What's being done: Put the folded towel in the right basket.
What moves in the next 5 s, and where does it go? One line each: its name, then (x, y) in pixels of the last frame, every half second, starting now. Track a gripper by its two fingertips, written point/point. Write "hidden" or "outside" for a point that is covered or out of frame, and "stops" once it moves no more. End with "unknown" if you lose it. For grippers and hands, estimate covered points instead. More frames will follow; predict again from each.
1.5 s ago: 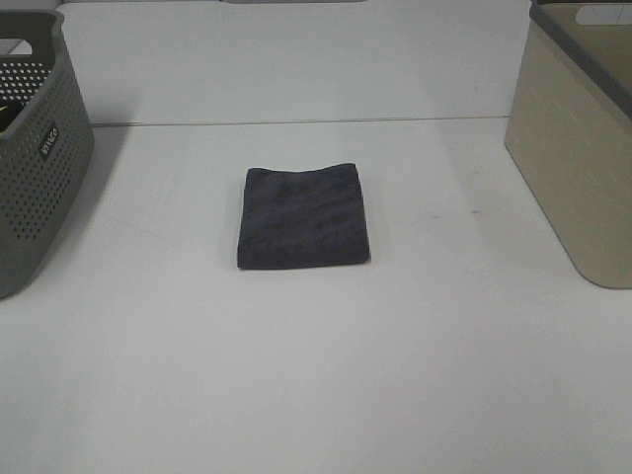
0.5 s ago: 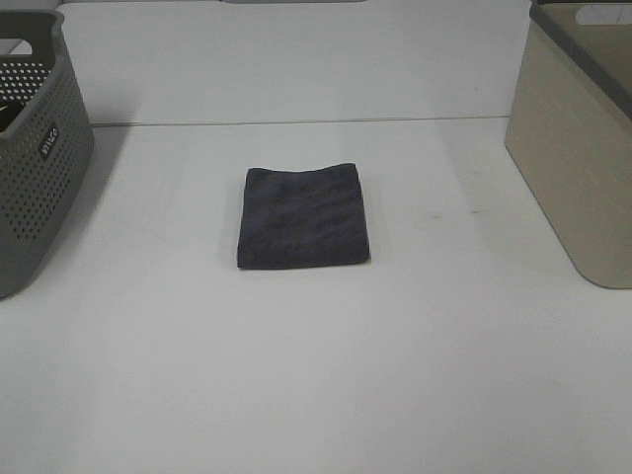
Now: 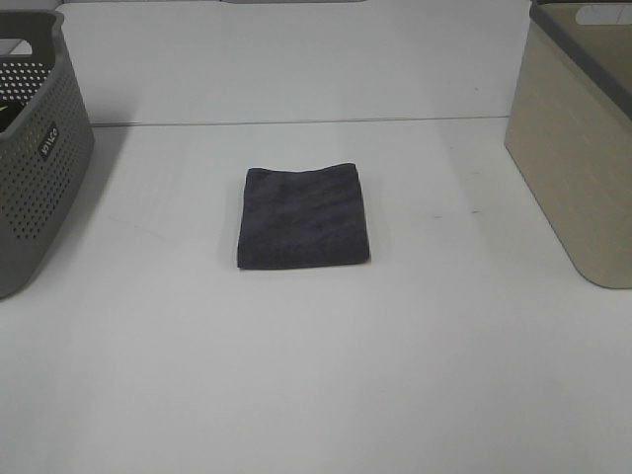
black robot gripper: outside outside outside outside outside outside outside outside (424, 81)/(474, 82) (375, 156)/(422, 167) (340, 193)/(383, 208)

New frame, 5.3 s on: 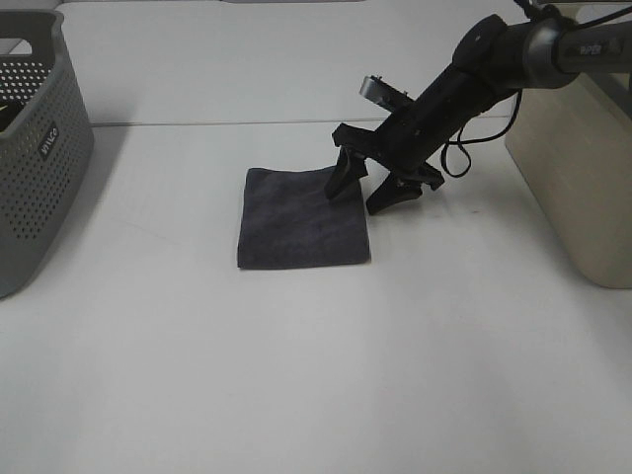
dark gray folded towel: (303, 217) (301, 218) (353, 148) (417, 68) (596, 9) hidden hidden hidden hidden (629, 49) hidden
black robot gripper: (329, 198)/(370, 212) (326, 211)/(342, 211) (366, 125)/(377, 124) (419, 24)/(427, 24) outside outside outside outside outside outside outside

